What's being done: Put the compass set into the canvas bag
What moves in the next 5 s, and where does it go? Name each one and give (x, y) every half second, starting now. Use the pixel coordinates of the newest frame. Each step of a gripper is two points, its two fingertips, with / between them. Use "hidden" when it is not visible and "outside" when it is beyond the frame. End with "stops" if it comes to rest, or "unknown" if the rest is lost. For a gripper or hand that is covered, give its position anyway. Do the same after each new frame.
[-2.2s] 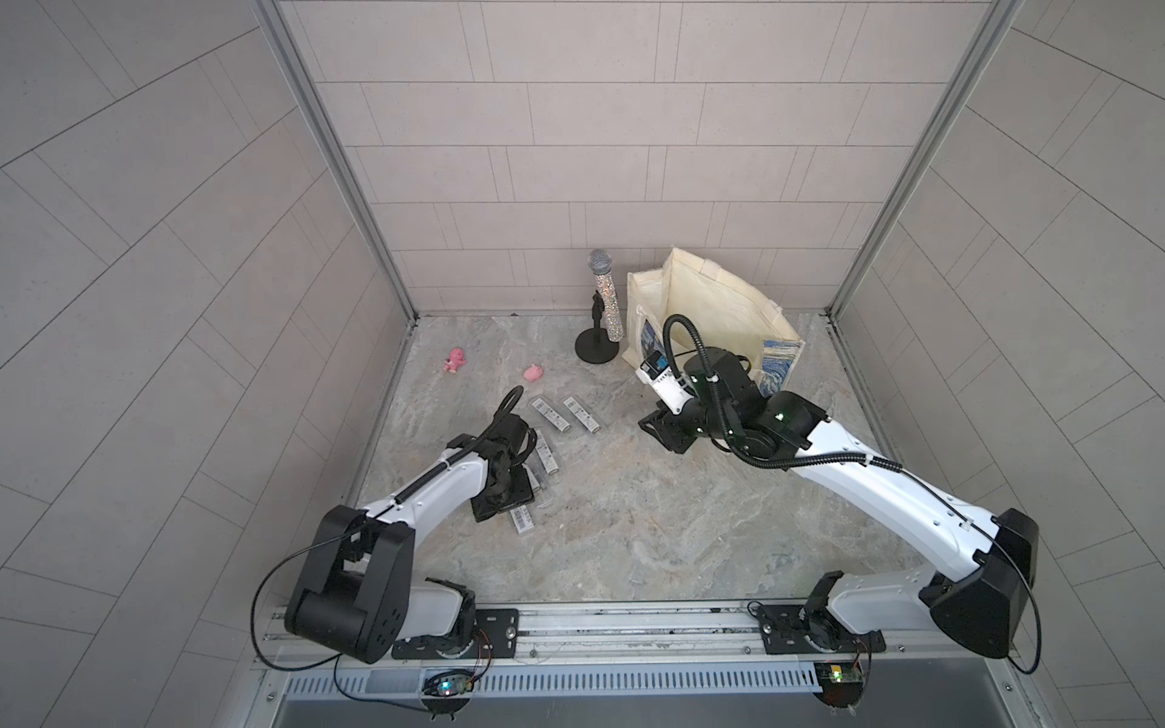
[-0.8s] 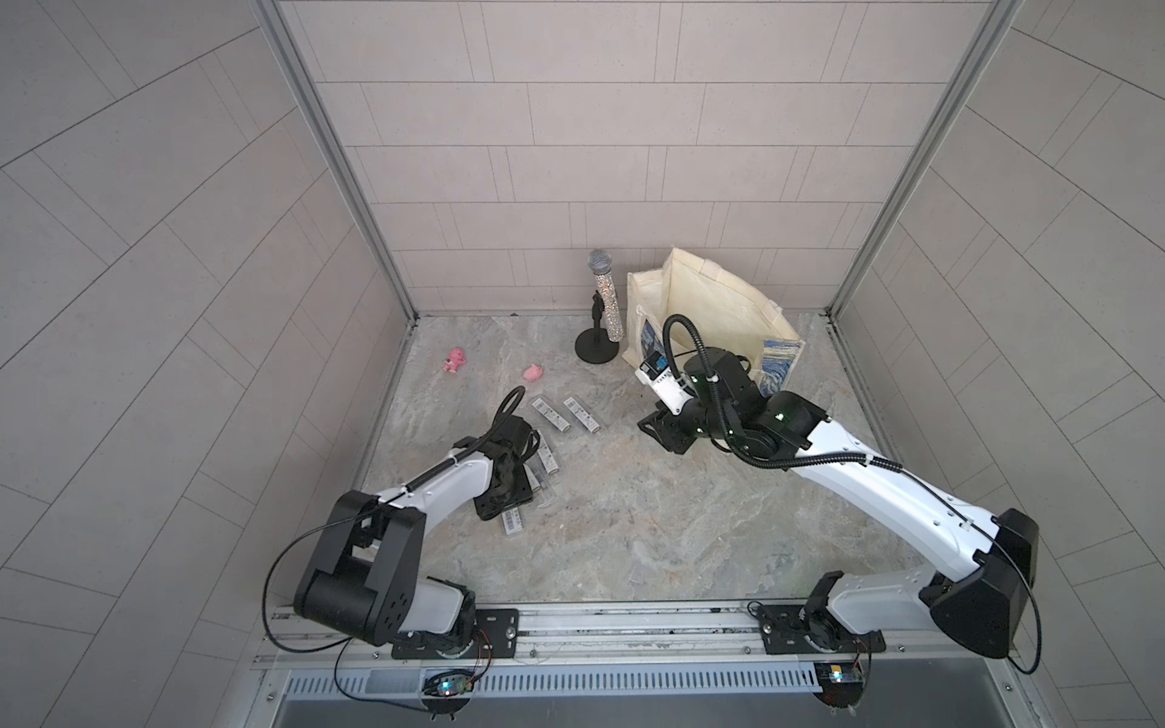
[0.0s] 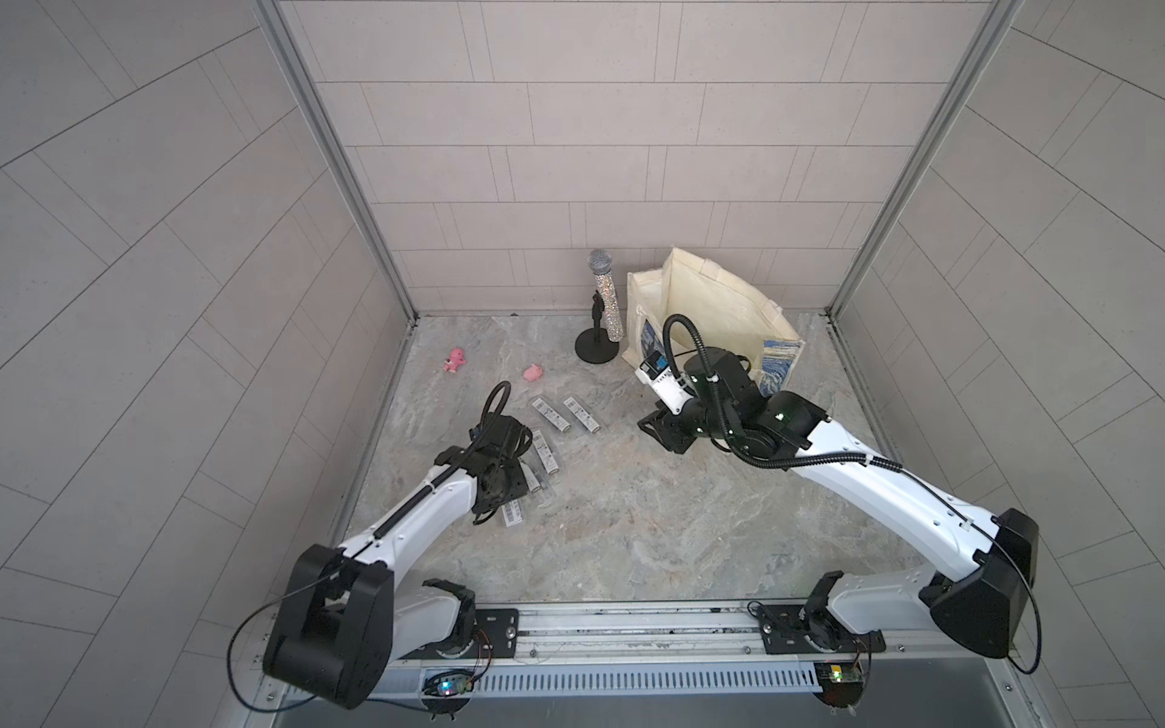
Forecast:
clear compass case with red and blue label: (508, 502) (526, 451) (547, 408) (562, 384) (566, 379) (568, 377) (568, 377) (572, 377) (595, 359) (665, 306) (700, 287)
left gripper: (497, 502)/(519, 495) (517, 449)/(535, 437) (540, 405)/(556, 391) (554, 385)/(569, 372) (559, 381)/(573, 368) (560, 379)/(575, 366) (561, 379)/(575, 366) (548, 355)/(579, 364) (533, 351)/(566, 359) (546, 375)/(576, 385) (553, 392)/(579, 405)
right gripper: (639, 424)/(657, 406) (634, 418)/(654, 400) (614, 417)/(637, 397) (589, 408)/(614, 389) (578, 405)/(603, 386) (569, 404)/(595, 384) (572, 402)/(588, 388) (573, 402)/(588, 389) (603, 386)/(617, 373) (666, 335)/(682, 323) (698, 314)/(713, 303)

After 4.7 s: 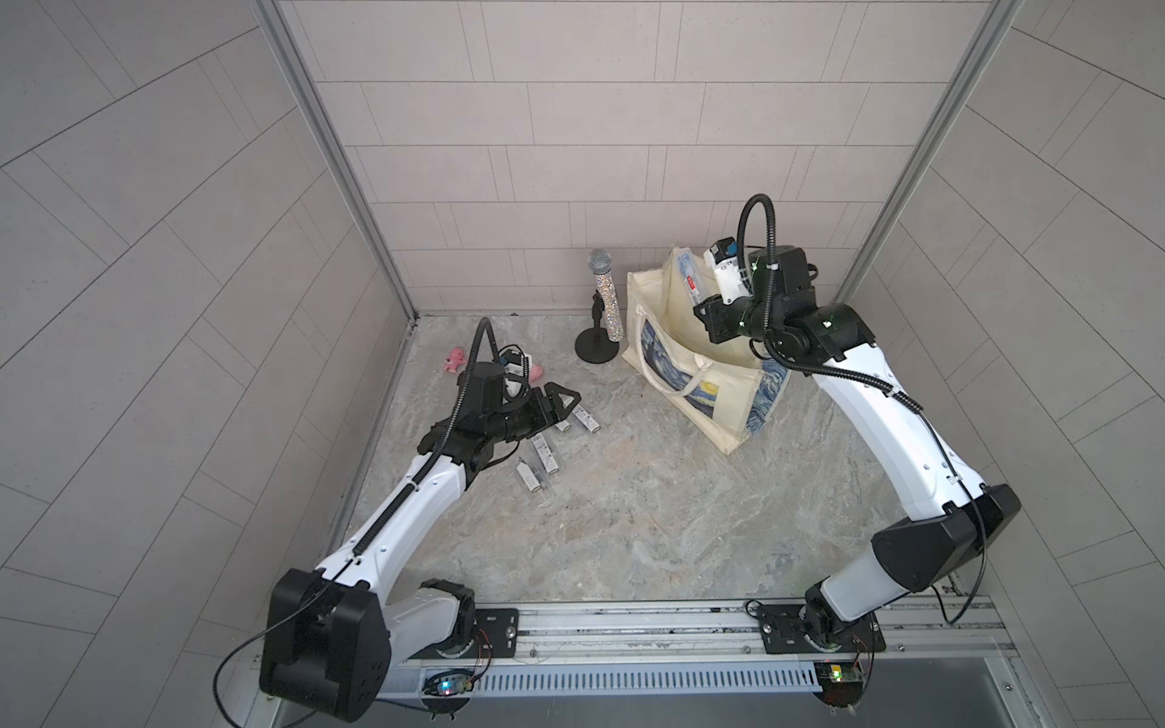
clear compass case with red and blue label: (697, 282) (700, 291) (698, 297) (692, 309) hidden hidden hidden hidden hidden hidden hidden
right gripper: (695, 311)/(712, 300) (698, 315)/(713, 304) (694, 316)/(708, 307) (687, 322)/(700, 314) (684, 328)/(697, 321) (684, 335)/(697, 328) (684, 341)/(699, 333) (683, 343)/(702, 333) (683, 338)/(705, 327) (692, 323)/(715, 313) (718, 310)/(743, 301)

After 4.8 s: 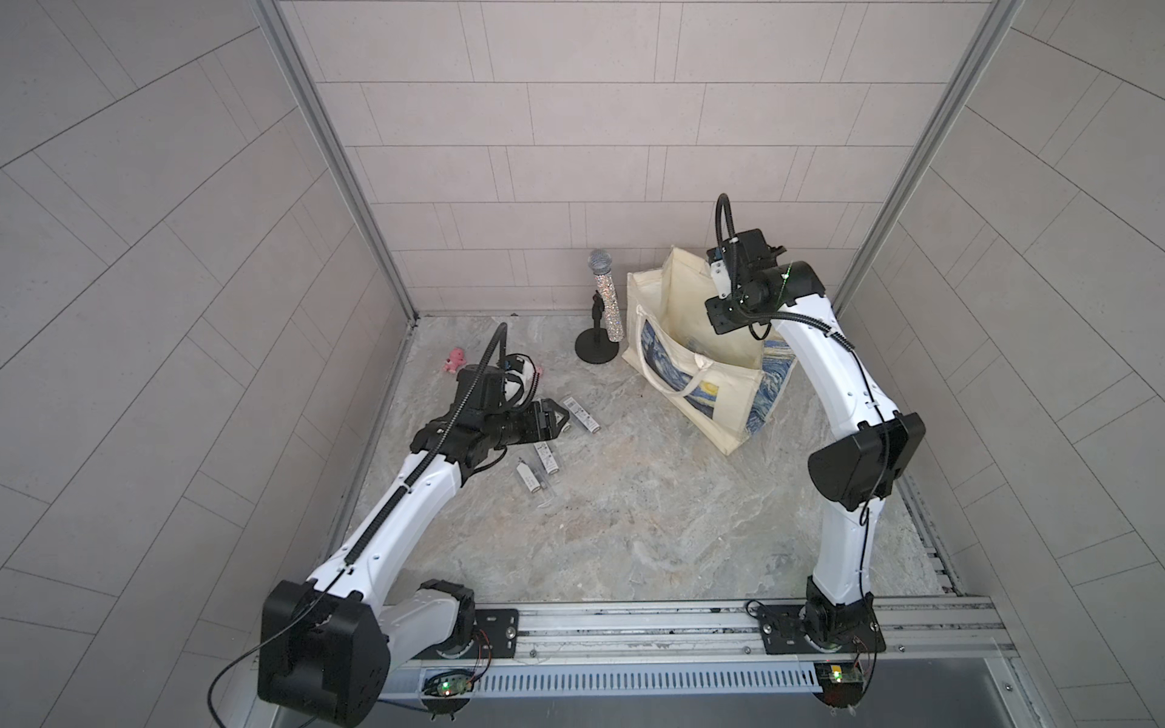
left gripper: (548, 400)/(570, 415) (548, 400)/(568, 415) (539, 405)/(550, 426) (518, 418)/(527, 447) (507, 457)/(529, 456) (503, 480)/(541, 466) (506, 479)/(547, 466) (506, 479)/(548, 466) (500, 485)/(545, 470) (497, 493)/(543, 473) (506, 489)/(532, 473)
right gripper: (704, 306)/(728, 297) (739, 317)/(766, 308) (691, 363)/(717, 349) (654, 396)/(678, 382) (644, 407)/(666, 391) stops

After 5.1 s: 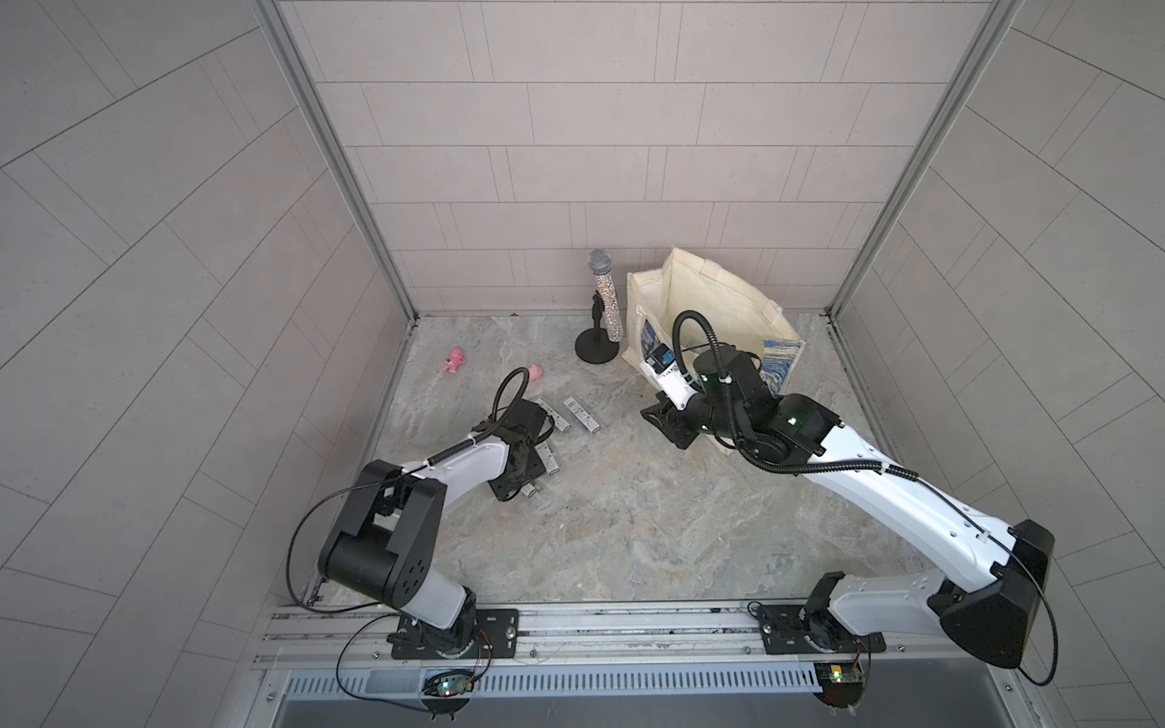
clear grey compass case: (519, 479) (519, 477) (523, 467) (535, 443) (554, 414) (564, 404) (565, 403) (570, 408) (609, 383) (668, 327) (728, 284)
left gripper: (508, 488)/(530, 473) (509, 486)/(530, 472) (514, 474)/(536, 461) (527, 446)/(548, 433) (546, 415)/(564, 402) (553, 406)/(570, 393) (553, 402)/(569, 391) (540, 380)/(564, 389) (536, 384)/(558, 396) (539, 394)/(559, 409) (545, 397)/(563, 413)
right gripper: (641, 413)/(663, 395) (640, 413)/(662, 395) (634, 414)/(656, 397) (608, 421)/(632, 404) (584, 435)/(606, 417) (569, 429)/(589, 410) (572, 425)/(586, 412) (579, 431)/(594, 416) (619, 403)/(632, 391) (672, 352)/(686, 341) (726, 311)/(741, 301)

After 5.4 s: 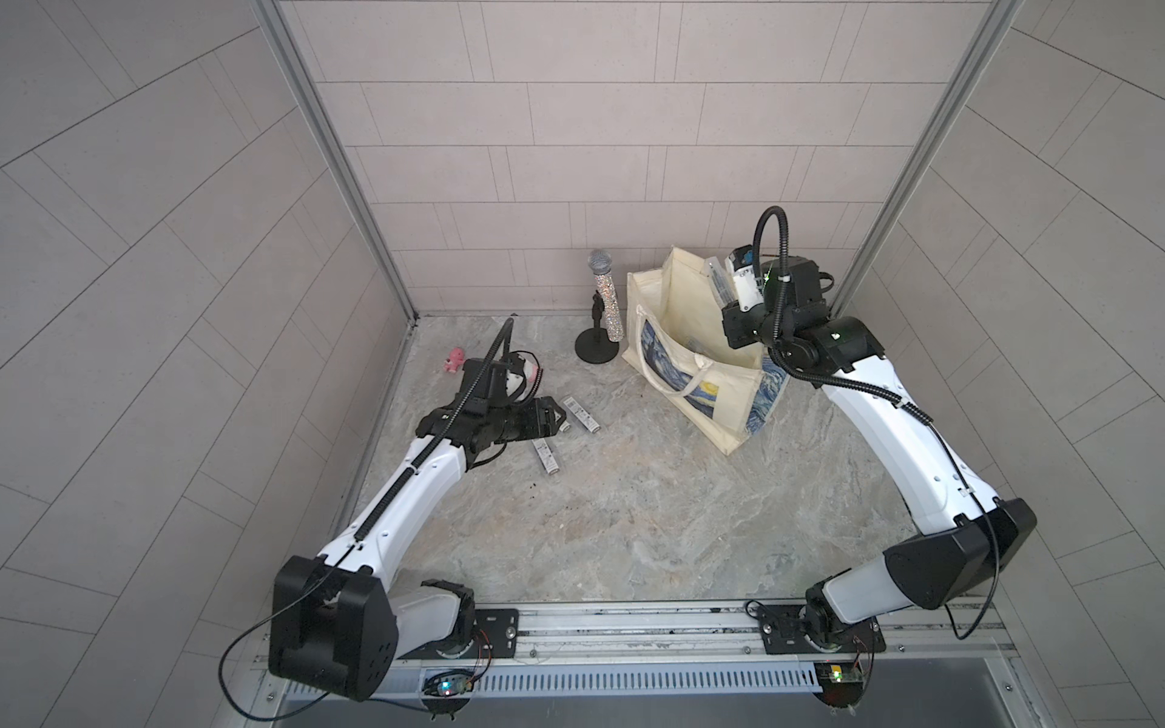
clear grey compass case: (725, 288) (714, 304) (703, 308) (697, 318) hidden hidden hidden hidden hidden hidden hidden
left gripper: (548, 399)/(566, 415) (548, 399)/(566, 415) (548, 399)/(566, 415) (548, 399)/(566, 415) (548, 399)/(566, 415) (548, 399)/(566, 415) (547, 399)/(565, 415) (546, 399)/(564, 415) (548, 399)/(566, 415) (541, 402)/(555, 422) (533, 406)/(542, 430)
right gripper: (723, 313)/(737, 304) (710, 324)/(725, 315) (697, 322)/(712, 315) (690, 331)/(703, 322) (690, 340)/(703, 333) (690, 348)/(703, 341) (688, 352)/(707, 342) (687, 349)/(708, 338) (694, 332)/(715, 322) (679, 343)/(703, 331) (660, 362)/(684, 347)

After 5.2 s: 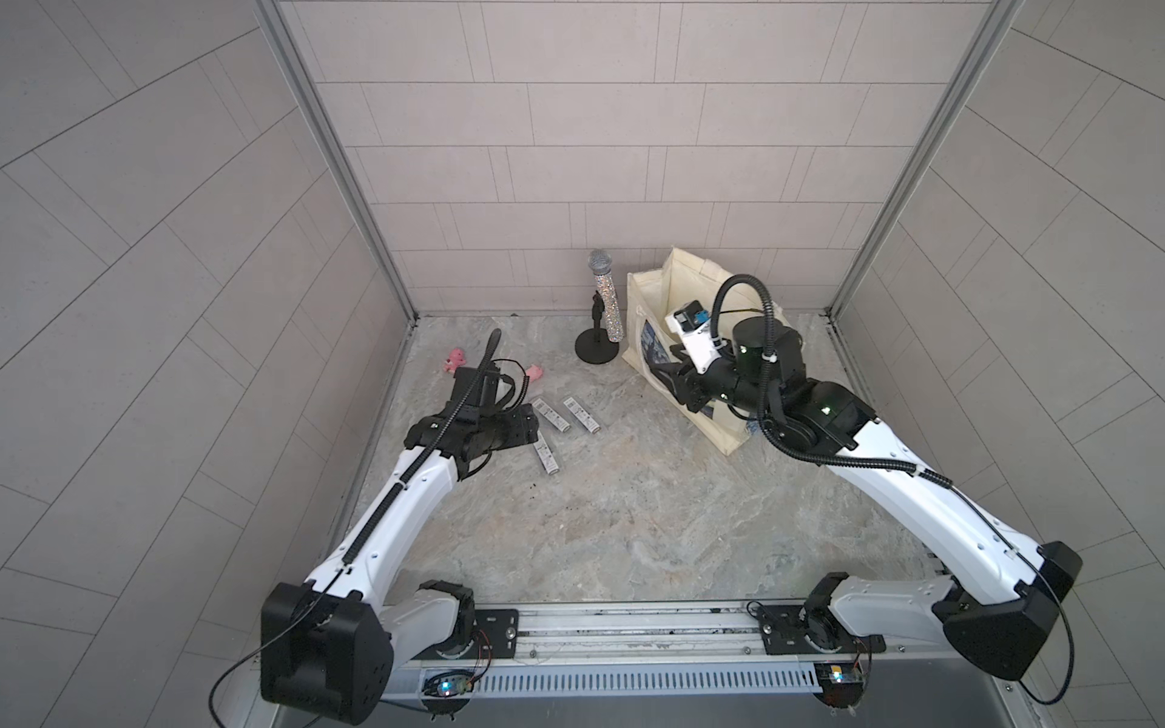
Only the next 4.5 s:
left gripper: (530, 408)/(537, 433) (524, 417)/(531, 446) (519, 460)/(548, 453) (520, 463)/(562, 453) (524, 458)/(570, 446) (524, 460)/(572, 447) (524, 464)/(572, 452) (523, 466)/(568, 452) (528, 458)/(560, 448) (528, 455)/(552, 448)
right gripper: (652, 369)/(677, 353) (635, 393)/(659, 379) (635, 395)/(657, 379) (635, 395)/(657, 379) (634, 398)/(656, 381) stops

